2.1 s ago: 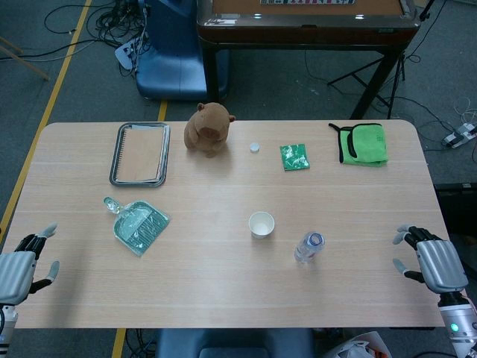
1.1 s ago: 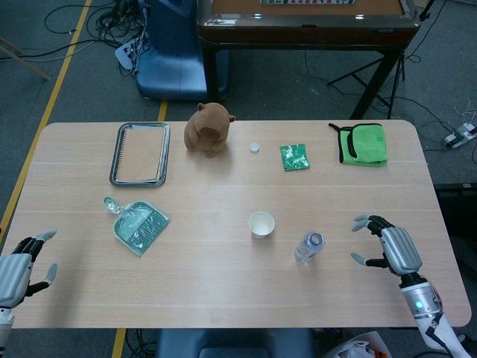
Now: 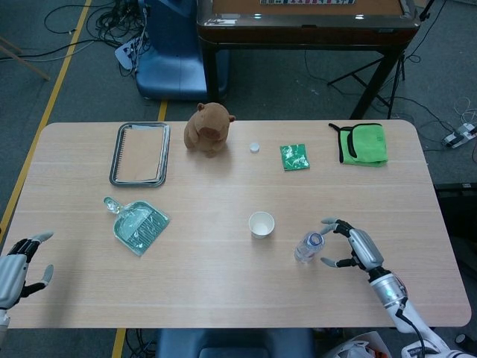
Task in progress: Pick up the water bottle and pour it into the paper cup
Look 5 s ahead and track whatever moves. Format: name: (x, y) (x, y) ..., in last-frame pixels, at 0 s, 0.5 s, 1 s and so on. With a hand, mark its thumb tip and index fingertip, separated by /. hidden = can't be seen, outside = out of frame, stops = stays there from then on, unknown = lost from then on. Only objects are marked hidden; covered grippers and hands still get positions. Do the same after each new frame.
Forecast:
clear plastic water bottle: (309, 247) (309, 247) (308, 247) (307, 246) (306, 246) (306, 245) (306, 244) (312, 236) (323, 222) (320, 216) (311, 214)
left robot hand: (51, 266)/(53, 233) (50, 266)/(51, 234) (49, 266)/(50, 234) (49, 266)/(49, 234) (48, 265)/(48, 235) (47, 265)/(48, 235) (47, 265)/(48, 235) (47, 265)/(47, 234) (45, 264)/(46, 233) (42, 263)/(42, 232) (40, 263)/(40, 232)
right robot hand: (321, 259)/(320, 233) (315, 257)/(315, 233) (310, 257)/(308, 233) (307, 259)/(305, 234) (302, 259)/(301, 235) (300, 257)/(300, 236) (300, 256)/(300, 236) (306, 250)/(305, 229) (320, 237)/(319, 213) (320, 229)/(317, 206) (314, 227)/(308, 205)

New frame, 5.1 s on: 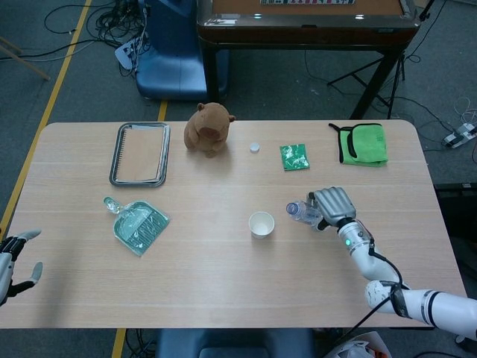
clear plastic water bottle: (309, 214) (301, 216) (303, 216) (307, 218) (307, 218) (310, 216) (312, 214) (310, 214) (305, 215) (294, 219) (294, 217)
left robot hand: (40, 263)/(40, 232) (38, 262)/(37, 231) (35, 261)/(34, 230) (34, 261)/(33, 230) stops
right robot hand: (312, 227)/(306, 205) (307, 227)/(301, 206) (309, 227)/(302, 208) (311, 228)/(303, 209) (311, 227)/(301, 209) (312, 226)/(303, 207) (313, 224)/(304, 206) (310, 224)/(301, 206) (306, 226)/(297, 207) (300, 228)/(291, 209) (303, 232)/(296, 207)

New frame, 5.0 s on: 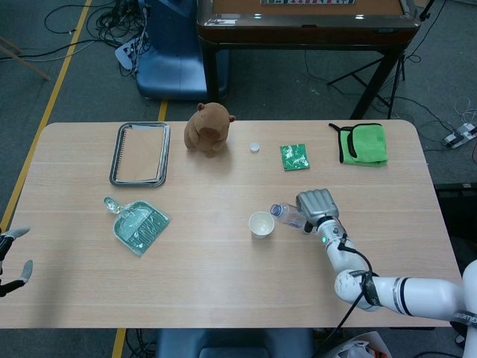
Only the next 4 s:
clear plastic water bottle: (294, 217) (305, 216) (313, 217) (313, 219) stops
left robot hand: (31, 260)/(30, 228) (36, 262)/(36, 231) (41, 264)/(41, 233) (46, 266)/(47, 235) stops
right robot hand: (303, 232)/(296, 207) (311, 230)/(305, 207) (312, 231)/(310, 208) (308, 233)/(309, 209) (305, 233)/(307, 211) (305, 233)/(307, 212) (309, 237)/(309, 207) (323, 240)/(320, 200) (339, 243)/(334, 199)

